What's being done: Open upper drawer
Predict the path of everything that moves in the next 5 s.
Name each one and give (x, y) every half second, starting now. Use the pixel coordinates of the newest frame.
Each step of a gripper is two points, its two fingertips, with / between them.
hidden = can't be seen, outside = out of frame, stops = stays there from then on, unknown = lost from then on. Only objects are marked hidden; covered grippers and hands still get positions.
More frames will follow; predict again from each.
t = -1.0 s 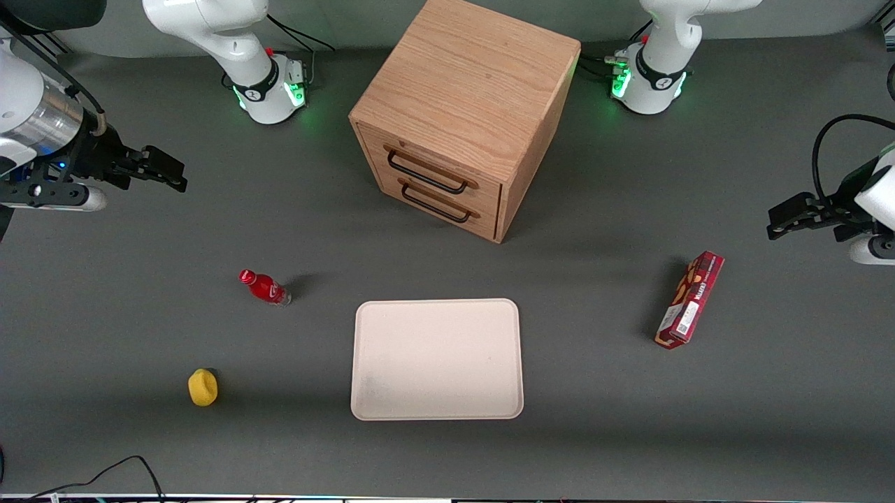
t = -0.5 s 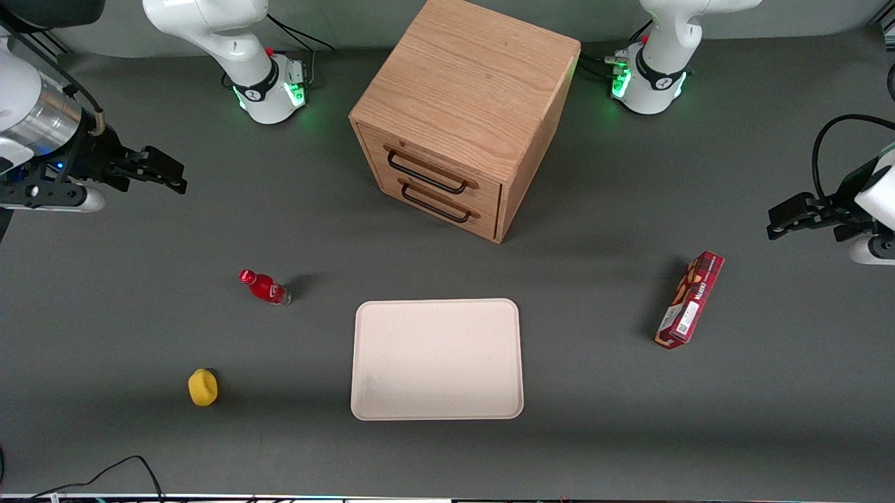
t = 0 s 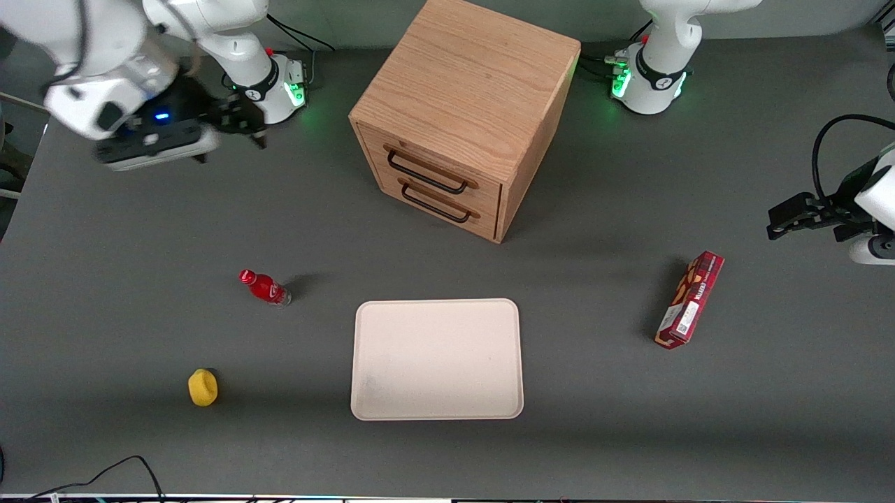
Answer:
wooden upper drawer with black handle: (457, 124) (457, 124) (457, 124) (457, 124) (457, 124) (456, 127) (448, 141) (435, 163) (427, 178) (416, 196) (409, 210)
gripper: (207, 158)/(262, 144) (331, 163)/(368, 126) (381, 207)/(397, 162) (406, 217)/(419, 175) (412, 216)/(426, 175) (416, 218)/(430, 178) (409, 243)/(424, 203) (396, 264)/(413, 225) (383, 283)/(402, 244) (367, 302)/(387, 263) (349, 319)/(369, 278)

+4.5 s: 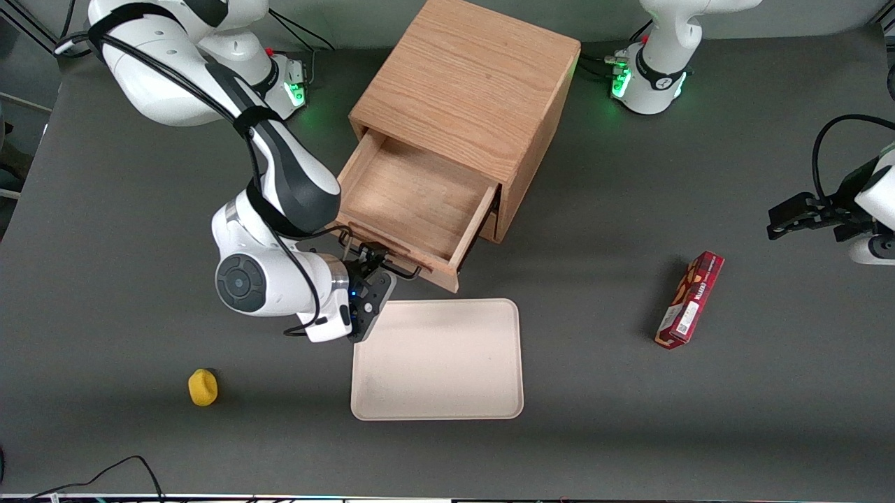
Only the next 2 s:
wooden upper drawer with black handle: (417, 196) (409, 210) (402, 223) stops
gripper: (368, 301)/(388, 263) (349, 318)/(370, 278) (326, 336)/(349, 294) (279, 316)/(313, 267) (166, 206)/(218, 175)

